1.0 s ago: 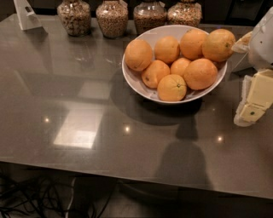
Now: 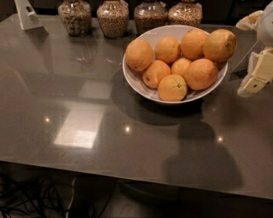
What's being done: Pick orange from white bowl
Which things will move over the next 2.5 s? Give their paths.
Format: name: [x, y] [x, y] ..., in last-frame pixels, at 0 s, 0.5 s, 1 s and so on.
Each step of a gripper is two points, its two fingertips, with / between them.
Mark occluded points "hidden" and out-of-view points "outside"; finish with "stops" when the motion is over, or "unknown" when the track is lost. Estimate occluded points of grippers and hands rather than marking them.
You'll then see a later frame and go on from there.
robot gripper: [237, 26]/[241, 94] [232, 19]/[236, 82] [227, 12]/[231, 71] [216, 25]/[221, 70] [214, 33]/[218, 69] [214, 31]/[217, 64]

